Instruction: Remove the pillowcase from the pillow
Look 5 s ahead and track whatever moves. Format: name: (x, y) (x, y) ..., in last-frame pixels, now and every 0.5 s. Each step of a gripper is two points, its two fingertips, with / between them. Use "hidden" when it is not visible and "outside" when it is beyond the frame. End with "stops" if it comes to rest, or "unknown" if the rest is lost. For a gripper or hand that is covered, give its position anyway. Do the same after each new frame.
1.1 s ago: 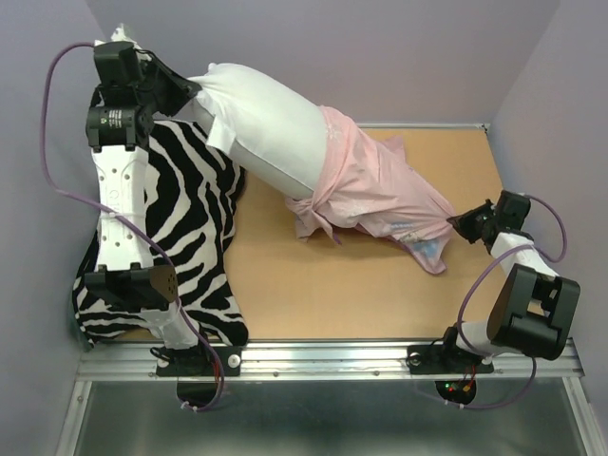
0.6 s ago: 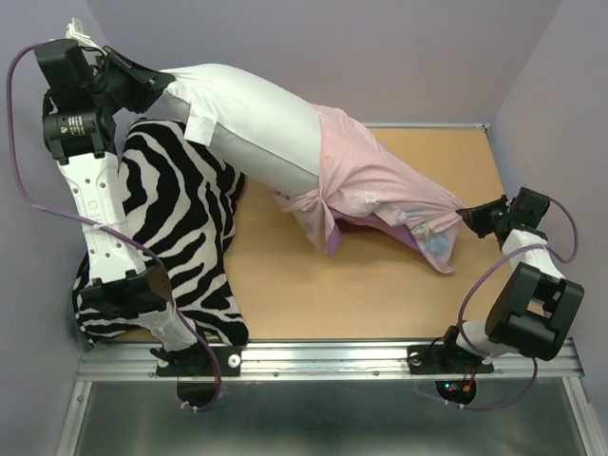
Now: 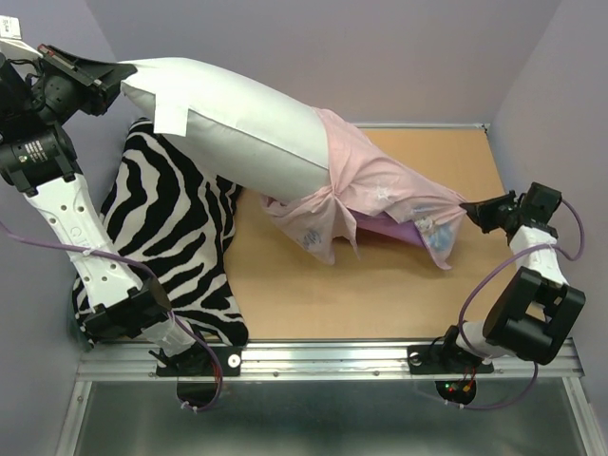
white pillow: (250, 134) (245, 130) (240, 127) (237, 125) (241, 149) (297, 165) (360, 186) (360, 191) (345, 191) (343, 193) (333, 194)
pink and purple pillowcase: (367, 194) (372, 193) (374, 192) (386, 196) (397, 229) (419, 225) (475, 218) (475, 225) (460, 234) (448, 241) (427, 252)
robot's left gripper: (128, 65)/(128, 65) (118, 56)/(118, 56) (111, 50)/(111, 50) (105, 46)/(105, 46) (135, 49)/(135, 49) (209, 73)/(209, 73) (272, 132)/(288, 126) (314, 177)/(335, 168) (347, 232)/(369, 218) (368, 231)/(373, 227) (325, 211)/(325, 211)
robot's right gripper: (465, 207)/(465, 207) (469, 213)/(469, 213) (470, 213)/(470, 213) (478, 216)/(478, 216) (499, 224)/(499, 224) (484, 170)/(484, 170) (446, 149)/(446, 149) (409, 186)/(409, 186) (386, 192)/(386, 192) (386, 193)/(386, 193) (423, 183)/(423, 183)

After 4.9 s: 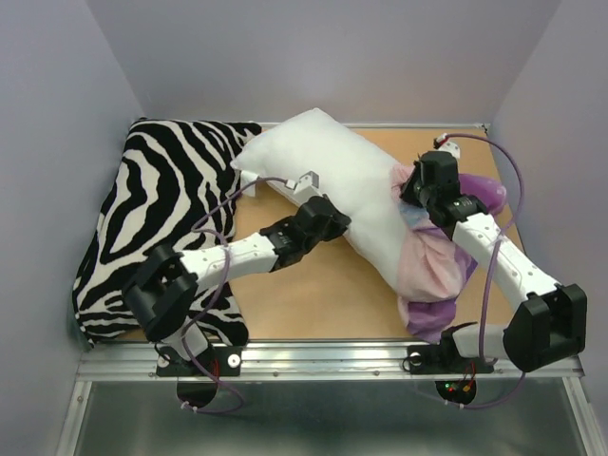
white pillow: (342, 194) (295, 196) (296, 195) (296, 195) (288, 188) (297, 191) (299, 193) (298, 198) (303, 202) (299, 210) (297, 213)
pink and purple pillowcase: (439, 246) (377, 276) (377, 276) (376, 276) (388, 267) (429, 237) (440, 228) (444, 226) (441, 232) (438, 236) (437, 237)
robot's left gripper: (346, 218)/(346, 218) (281, 205)/(281, 205) (282, 205)/(282, 205) (284, 203)/(284, 203) (274, 188)/(274, 188) (266, 179)/(266, 179) (265, 182)/(265, 182) (269, 188)/(269, 188) (302, 200)/(302, 200) (268, 193)/(281, 191) (241, 175)/(258, 173)
robot's right gripper: (404, 187)/(404, 187) (422, 179)/(444, 190) (369, 217)/(395, 219) (360, 268)/(379, 270) (405, 227)/(405, 227) (457, 146)/(457, 146) (492, 132)/(492, 132) (511, 137)/(511, 137) (441, 153)/(441, 153) (414, 169)/(446, 182) (404, 166)/(433, 177)

